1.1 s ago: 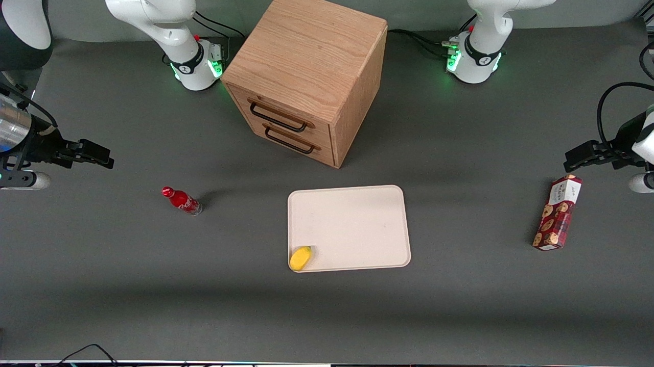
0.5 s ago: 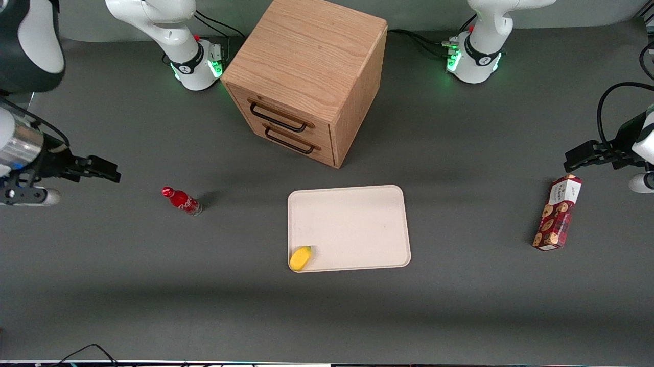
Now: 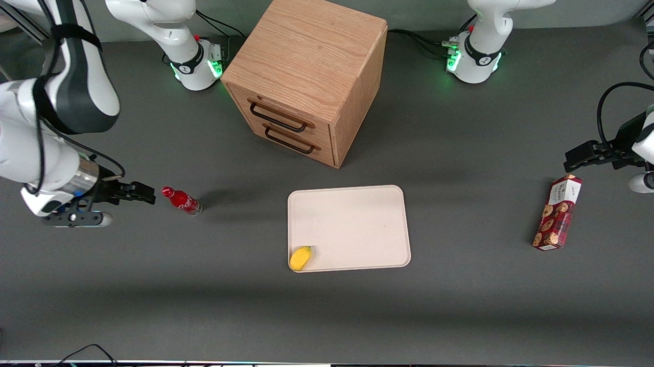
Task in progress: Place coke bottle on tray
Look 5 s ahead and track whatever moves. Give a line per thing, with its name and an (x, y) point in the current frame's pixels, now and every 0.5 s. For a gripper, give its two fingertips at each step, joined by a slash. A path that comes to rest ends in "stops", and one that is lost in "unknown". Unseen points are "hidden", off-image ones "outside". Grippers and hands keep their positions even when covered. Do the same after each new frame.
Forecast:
red coke bottle: (183, 201) (183, 201) (183, 201) (183, 201) (178, 198) (162, 185) (212, 169) (288, 190) (303, 209) (299, 215) (297, 217)
gripper: (120, 201)/(153, 201) (150, 204)/(179, 203) (160, 195)/(188, 194) (167, 196)/(182, 196) (169, 197)/(180, 197) (137, 177)/(151, 177) (195, 151)/(209, 153) (277, 177)/(289, 180) (295, 199)/(306, 201) (290, 209)/(301, 212) (274, 211)/(304, 218)

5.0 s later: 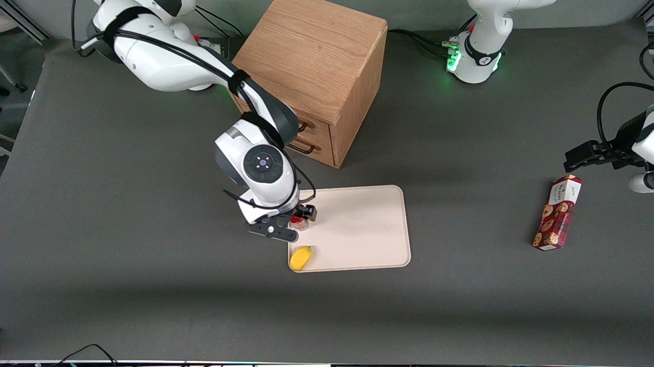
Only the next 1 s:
gripper: (278, 211)/(305, 218) (184, 215)/(220, 216) (92, 188)/(129, 187)

